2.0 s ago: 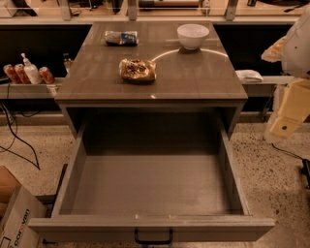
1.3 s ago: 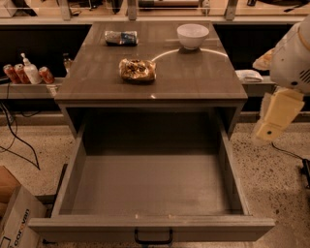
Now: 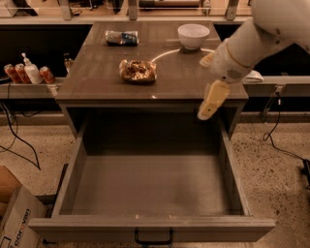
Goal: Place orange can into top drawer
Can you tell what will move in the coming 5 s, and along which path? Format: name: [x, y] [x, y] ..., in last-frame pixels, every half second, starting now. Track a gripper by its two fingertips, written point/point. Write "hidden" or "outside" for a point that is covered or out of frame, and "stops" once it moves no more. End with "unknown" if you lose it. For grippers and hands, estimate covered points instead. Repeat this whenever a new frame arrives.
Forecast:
robot gripper: [201, 118]/[200, 63] [193, 114]/[197, 60] [185, 110]/[194, 56] [173, 98]/[184, 45] [161, 91]/[170, 40] [149, 87]/[156, 40] [138, 85]/[141, 46] [133, 77]/[136, 58] stops

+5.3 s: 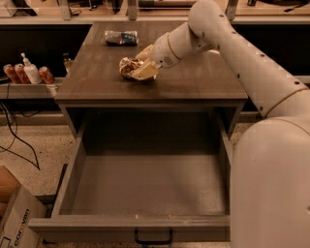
crumpled orange can: [138, 69] [135, 71] [132, 74] [128, 77] [126, 76] [126, 76] [125, 74] [123, 73] [122, 71] [126, 84] [135, 102]
robot gripper: [133, 76]/[135, 59] [133, 81]/[135, 56] [134, 86]/[136, 53] [134, 90]/[135, 45] [135, 91]/[135, 41] [132, 84]/[133, 55] [130, 80]/[130, 59] [128, 79]/[128, 58] [126, 77]/[125, 57] [132, 90]/[130, 68] [140, 106]/[138, 86]

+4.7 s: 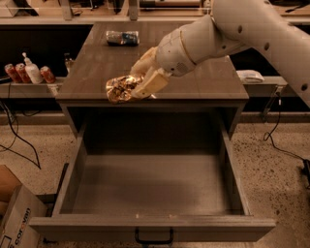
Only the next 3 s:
crumpled orange can: [128, 88] [139, 109] [154, 132] [165, 148] [170, 164] [166, 171] [166, 170]
robot gripper: [134, 94]/[131, 72] [143, 112]/[141, 93] [156, 132]/[154, 116] [164, 147]/[165, 133] [168, 162]/[169, 150] [167, 170]/[169, 158] [169, 170]/[170, 159]

